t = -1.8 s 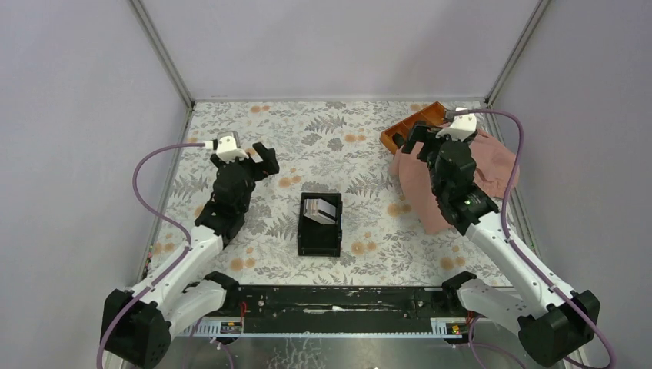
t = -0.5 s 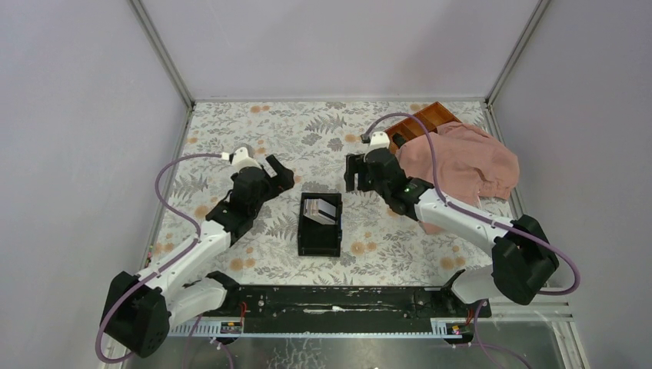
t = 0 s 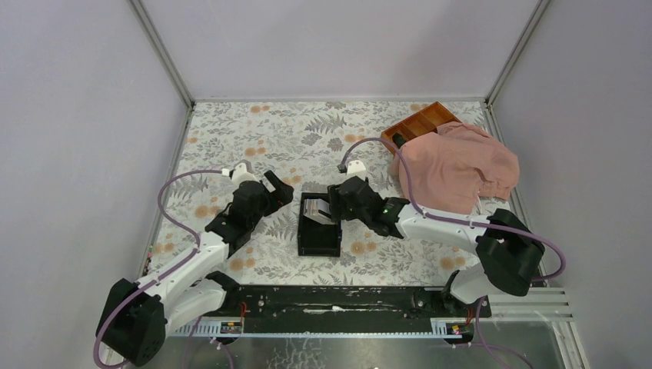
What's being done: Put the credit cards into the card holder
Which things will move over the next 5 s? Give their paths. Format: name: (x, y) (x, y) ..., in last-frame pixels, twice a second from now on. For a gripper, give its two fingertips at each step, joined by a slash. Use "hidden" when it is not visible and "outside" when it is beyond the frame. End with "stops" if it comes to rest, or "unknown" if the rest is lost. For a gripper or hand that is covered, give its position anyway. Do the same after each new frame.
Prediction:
black card box: (320, 224) (321, 224) (319, 223) (321, 209) (311, 192) (307, 179) (304, 168) stops
white credit card: (321, 211) (321, 211) (313, 211) (311, 200) (303, 181) (300, 168) (298, 158) stops
robot's left gripper: (271, 198)/(291, 187) (270, 205)/(288, 193) (266, 206)/(283, 194) (259, 208)/(274, 195) (255, 205)/(270, 192) (242, 197)/(258, 182) (214, 195)/(233, 178) (196, 203)/(211, 190) (200, 216)/(205, 209) (210, 219)/(210, 219) (220, 223)/(220, 223)
robot's right gripper: (331, 207)/(350, 202) (334, 215)/(346, 212) (329, 206)/(334, 204) (321, 182)/(326, 180) (318, 166)/(319, 165) (314, 145)/(315, 144) (304, 150)/(317, 146) (293, 153)/(310, 146) (292, 200)/(307, 190) (278, 215)/(293, 205) (267, 225)/(282, 214)

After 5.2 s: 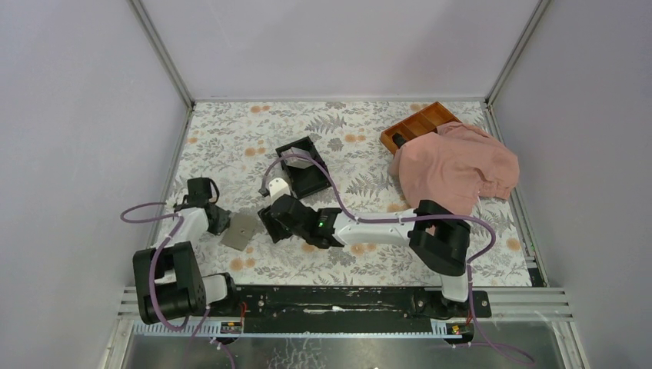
grey card holder: (239, 232) (246, 235) (254, 240) (258, 241) (274, 235) (291, 232) (299, 234) stops
robot's left gripper: (227, 223)/(227, 223) (239, 224)/(239, 224) (251, 226)/(251, 226) (257, 225)/(257, 225) (264, 224)/(264, 224) (280, 228)/(280, 228) (287, 232)/(287, 232) (285, 237)/(285, 237) stops
robot's right gripper: (267, 228)/(282, 217) (268, 243)/(281, 234) (271, 247)/(278, 243) (272, 246)/(279, 242) (286, 231)/(293, 228) (302, 219)/(309, 216) (310, 222)/(323, 216) (306, 219)/(321, 212) (308, 222)/(323, 213) (299, 232)/(313, 222) (298, 231)/(312, 221)

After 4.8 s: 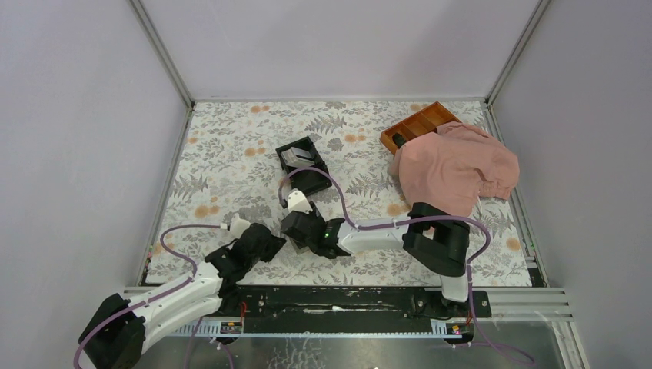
grey card holder: (302, 234) hidden hidden hidden hidden hidden (311, 226) (312, 226) stops
robot's left gripper: (285, 240)/(285, 240) (285, 239)/(285, 239) (284, 236)/(284, 236) (286, 229)/(286, 229) (295, 222)/(295, 222) (301, 221)/(301, 221) (301, 221)/(301, 221) (300, 221)/(300, 221) (297, 214)/(299, 211) (285, 223)/(296, 212) (284, 229)/(293, 218)
robot's right gripper: (299, 232)/(312, 223) (299, 230)/(312, 220) (300, 227)/(310, 221) (303, 225)/(308, 222) (307, 223)/(310, 221) (312, 221)/(314, 220) (326, 217)/(326, 217) (337, 212)/(337, 212) (339, 212)/(349, 209) (316, 179)/(332, 174) (299, 154)/(314, 148)

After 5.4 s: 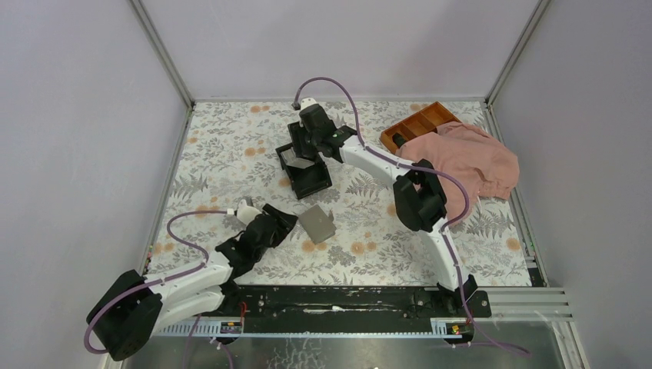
robot's left gripper: (286, 227)/(296, 217) (288, 227)/(298, 216) (289, 226)/(299, 215) (289, 226)/(299, 215) (289, 225)/(299, 215) (290, 224)/(299, 214) (291, 222)/(300, 212) (288, 222)/(298, 212) (283, 219)/(293, 209) (272, 214)/(283, 203) (274, 195)/(280, 187)
robot's right gripper: (295, 149)/(309, 144) (291, 153)/(305, 149) (290, 153)/(301, 151) (291, 153)/(300, 151) (291, 153)/(298, 152) (290, 153)/(296, 152) (295, 152)/(299, 151) (308, 155)/(308, 155) (304, 162)/(312, 158) (288, 152)/(298, 147) (293, 153)/(304, 148)

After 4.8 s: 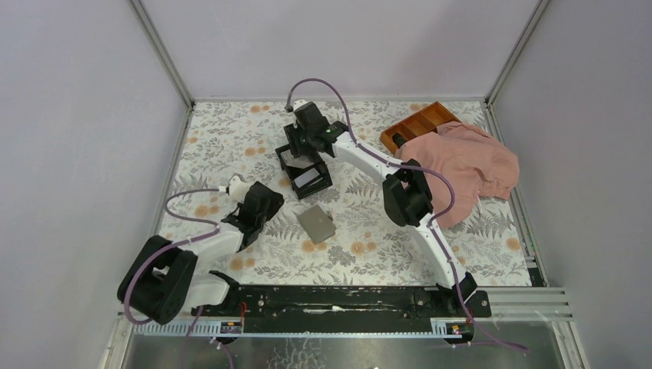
white credit card: (298, 158) (298, 158) (298, 158) (298, 158) (298, 158) (298, 158) hidden hidden hidden hidden (321, 224)
robot's left gripper: (271, 203)/(279, 194) (277, 189)/(283, 182) (281, 186)/(286, 179) (282, 184)/(287, 178) (281, 184)/(286, 177) (281, 184)/(286, 177) (279, 179)/(285, 171) (269, 177)/(276, 168) (291, 191)/(300, 183) (309, 205)/(317, 196) (315, 218)/(323, 207)
robot's right gripper: (292, 152)/(303, 148) (292, 153)/(302, 149) (291, 155)/(299, 152) (291, 155)/(296, 154) (288, 156)/(293, 155) (292, 156)/(294, 155) (310, 153)/(310, 153) (313, 152)/(313, 152) (339, 189)/(339, 189) (338, 223)/(338, 223) (328, 231)/(328, 231)

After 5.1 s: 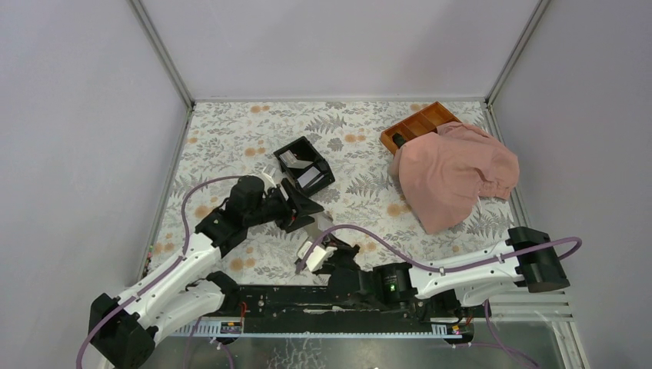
white credit card: (321, 224) (319, 224) (320, 223) (320, 217) (319, 212) (317, 209) (315, 208) (317, 209) (318, 209) stops
robot's left gripper: (316, 219)/(324, 208) (321, 221)/(323, 218) (322, 218)/(322, 218) (322, 205)/(322, 205) (318, 200)/(318, 200) (315, 199)/(315, 199) (313, 196)/(313, 196) (316, 198)/(316, 198) (317, 196)/(317, 196) (319, 197)/(319, 197) (312, 201)/(312, 198)
robot's right gripper: (325, 232)/(325, 232) (316, 235)/(316, 235) (317, 240)/(322, 233) (334, 242)/(347, 233) (346, 191)/(359, 188) (334, 166)/(348, 163) (331, 200)/(340, 198) (325, 205)/(331, 205) (323, 208)/(327, 208) (321, 212)/(321, 212) (323, 212)/(323, 212)

